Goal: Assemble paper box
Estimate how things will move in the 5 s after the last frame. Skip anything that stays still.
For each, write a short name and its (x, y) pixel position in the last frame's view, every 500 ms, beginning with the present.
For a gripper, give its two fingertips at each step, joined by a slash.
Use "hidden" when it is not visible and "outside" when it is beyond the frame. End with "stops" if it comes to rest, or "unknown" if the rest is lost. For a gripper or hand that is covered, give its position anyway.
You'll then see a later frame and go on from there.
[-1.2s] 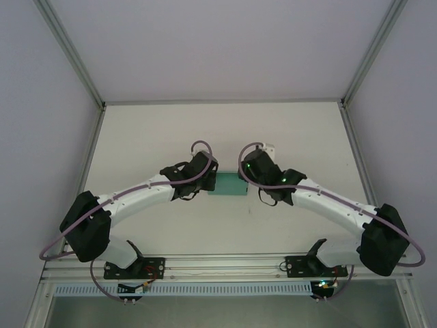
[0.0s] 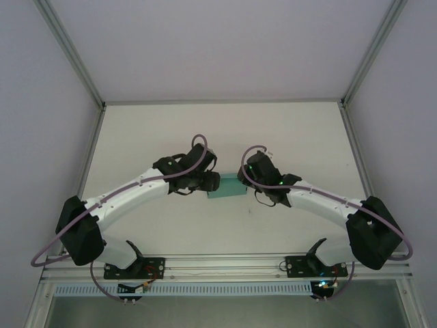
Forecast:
robot's left gripper: (202, 177)/(214, 180) (198, 177)/(209, 176) (205, 179)/(210, 178) (207, 180)/(209, 180) (208, 180)/(208, 180) (204, 178)/(211, 177) (195, 171)/(214, 172) (179, 161)/(203, 160) (156, 165)/(181, 161) (152, 169)/(178, 165) (145, 170)/(171, 165)
robot's right gripper: (243, 171)/(250, 173) (243, 171)/(250, 173) (243, 171)/(248, 172) (244, 172)/(248, 172) (245, 170)/(248, 170) (242, 170)/(249, 170) (235, 174)/(250, 173) (222, 183)/(239, 167) (219, 189)/(225, 168) (221, 188)/(224, 172) (223, 179)/(225, 169)

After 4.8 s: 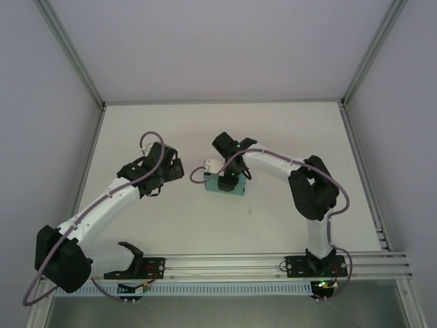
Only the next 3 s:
teal paper box: (225, 182) hidden (228, 172) stops
robot's left gripper: (149, 170)/(175, 165) (140, 170)/(167, 165) (139, 173)/(166, 167) (139, 173)/(165, 167) (132, 167)/(158, 160) (125, 175)/(148, 169) (133, 162)/(156, 158)
robot's right gripper: (223, 185)/(225, 176) (224, 169)/(225, 159) (227, 174)/(227, 159) (226, 195)/(227, 171) (250, 158)/(270, 143) (284, 150)/(308, 151) (291, 161)/(314, 164)

